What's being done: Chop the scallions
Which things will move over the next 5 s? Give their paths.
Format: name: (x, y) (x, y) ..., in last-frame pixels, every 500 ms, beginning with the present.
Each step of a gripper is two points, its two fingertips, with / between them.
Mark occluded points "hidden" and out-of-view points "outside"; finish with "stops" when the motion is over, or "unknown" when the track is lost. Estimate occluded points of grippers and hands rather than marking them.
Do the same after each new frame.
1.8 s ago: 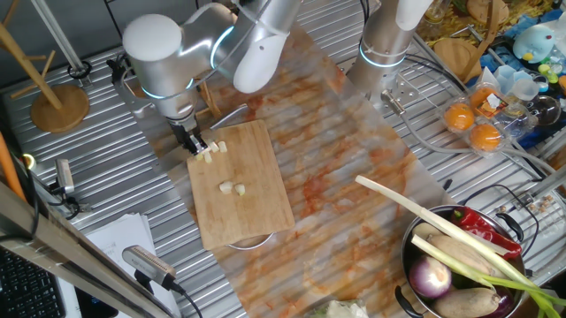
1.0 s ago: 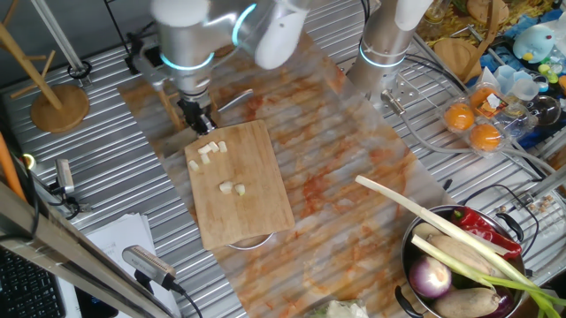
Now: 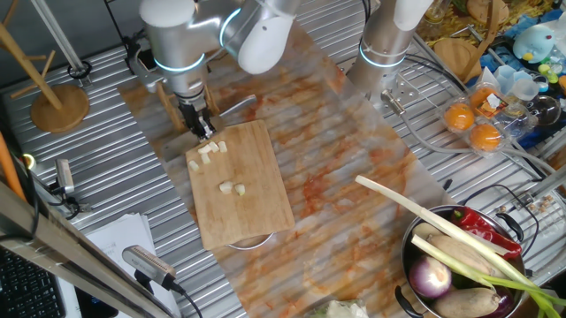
steel cleaver: (203, 132) (206, 138) (209, 144) (212, 150) (217, 157) (221, 162) (222, 165) (224, 168) stops
white scallion piece: (194, 165) (194, 167) (195, 170) (196, 173) (200, 180) (203, 185) (205, 190) (207, 194) stops
white scallion piece: (205, 158) (206, 162) (208, 166) (209, 171) (212, 178) (214, 184) (216, 187) (217, 191) stops
white scallion piece: (204, 149) (206, 154) (207, 158) (210, 163) (215, 170) (218, 175) (220, 179) stops
white scallion piece: (213, 147) (216, 150) (218, 154) (221, 159) (226, 166) (230, 172) (232, 175) (235, 178) stops
white scallion piece: (222, 147) (224, 149) (226, 152) (228, 155) (233, 162) (237, 167) (240, 170) (243, 173) stops
gripper: (202, 139)/(202, 139) (203, 145)/(203, 145) (206, 150)/(206, 149) (209, 157)/(209, 156) (212, 163)/(212, 162) (219, 172)/(219, 171) (223, 175)/(223, 175) stops

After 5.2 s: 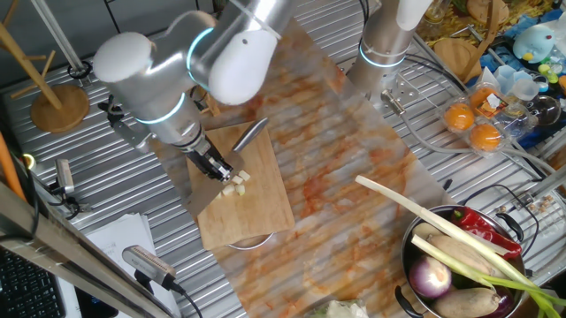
steel cleaver: (221, 171) (220, 169) (219, 164) (220, 151) (222, 145) (217, 126) (212, 107) (208, 98) (204, 95) (191, 82) (169, 72)
gripper: (225, 180)/(225, 180) (226, 180)/(226, 180) (225, 168)/(224, 168) (221, 156)/(220, 156) (221, 152)/(221, 151) (222, 119)/(222, 118) (208, 107)/(208, 107) (209, 116)/(209, 115) (210, 114)/(210, 114) (196, 92)/(196, 92) (169, 77)/(169, 77)

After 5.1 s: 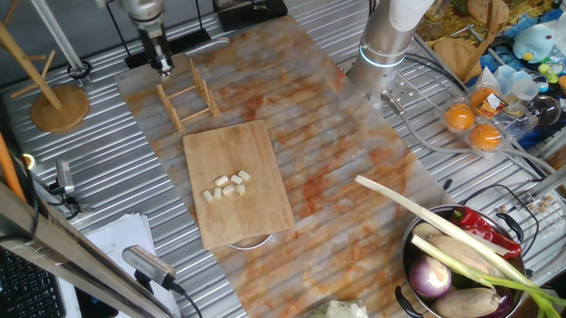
steel cleaver: (165, 72) (161, 74) (172, 78) (180, 79) (187, 82) (190, 87) (193, 89) (196, 91) (197, 92) stops
gripper: (167, 78)/(167, 78) (164, 83)/(164, 83) (177, 85)/(177, 85) (183, 87)/(183, 87) (188, 89)/(188, 89) (191, 94)/(191, 93) (196, 94)/(195, 93) (196, 97)/(196, 97) stops

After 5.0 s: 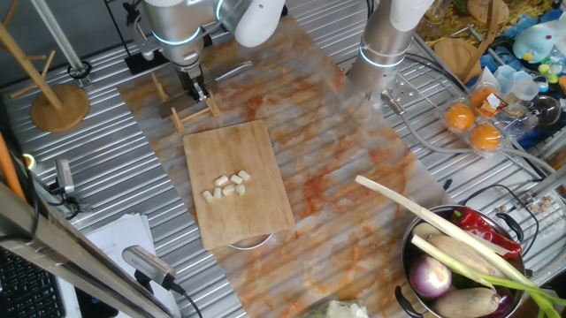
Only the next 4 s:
gripper: (198, 100)/(198, 100) (198, 102)/(198, 102) (196, 102)/(196, 102) (194, 103)/(194, 103) (195, 105)/(192, 100) (190, 98)/(186, 93) (184, 99)/(181, 94) (180, 100)/(176, 95) (174, 102)/(172, 99)

